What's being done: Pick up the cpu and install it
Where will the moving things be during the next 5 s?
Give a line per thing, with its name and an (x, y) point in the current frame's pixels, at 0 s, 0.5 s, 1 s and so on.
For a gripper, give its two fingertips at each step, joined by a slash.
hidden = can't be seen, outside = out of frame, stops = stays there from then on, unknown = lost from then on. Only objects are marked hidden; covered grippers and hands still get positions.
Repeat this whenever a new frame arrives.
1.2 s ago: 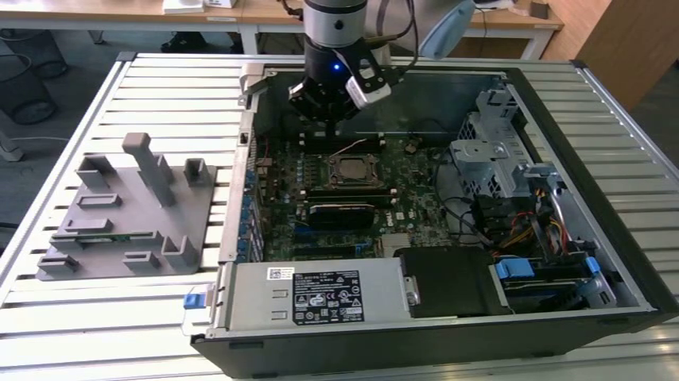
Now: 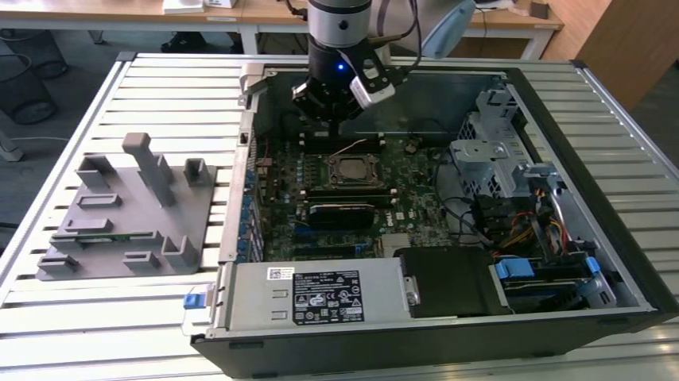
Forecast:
gripper: (332, 146)/(332, 146) (332, 146)/(332, 146) (332, 146)/(332, 146) (332, 145)/(332, 145) (333, 148)/(333, 148) (338, 149)/(338, 149) (341, 150)/(341, 150) (343, 153)/(342, 153) (347, 152)/(347, 152) stops

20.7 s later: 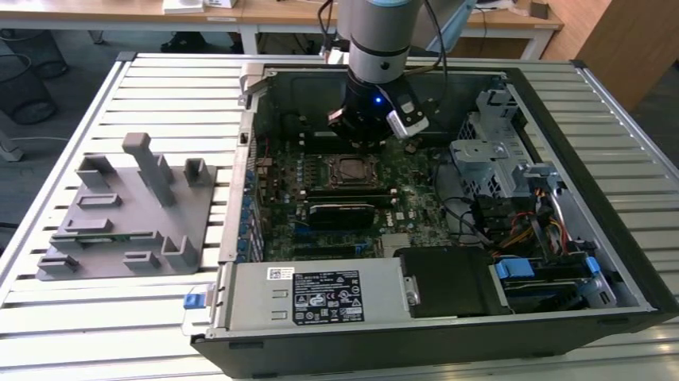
gripper: (360, 163)/(360, 163) (361, 165)/(361, 165) (362, 168)/(361, 168) (362, 166)/(362, 166) (363, 160)/(363, 161) (363, 163)/(363, 163) (364, 169)/(364, 169) (365, 174)/(365, 174) (366, 176)/(365, 176) (367, 182)/(366, 182) (364, 184)/(363, 184)

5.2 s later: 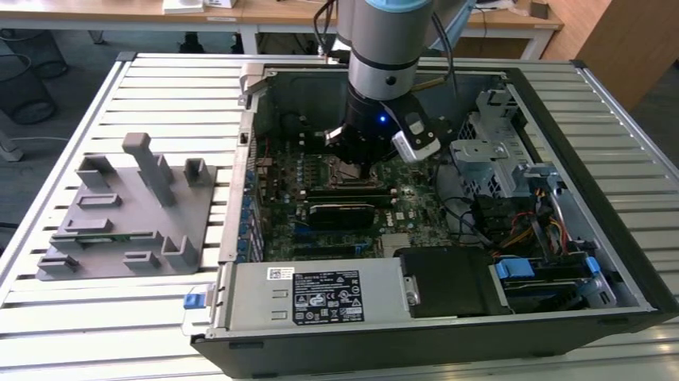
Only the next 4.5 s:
gripper: (363, 185)/(363, 185) (360, 187)/(360, 187) (355, 186)/(354, 186) (352, 189)/(352, 189) (350, 189)/(350, 189) (349, 192)/(348, 192) (346, 194)/(346, 194) (345, 196)/(344, 197) stops

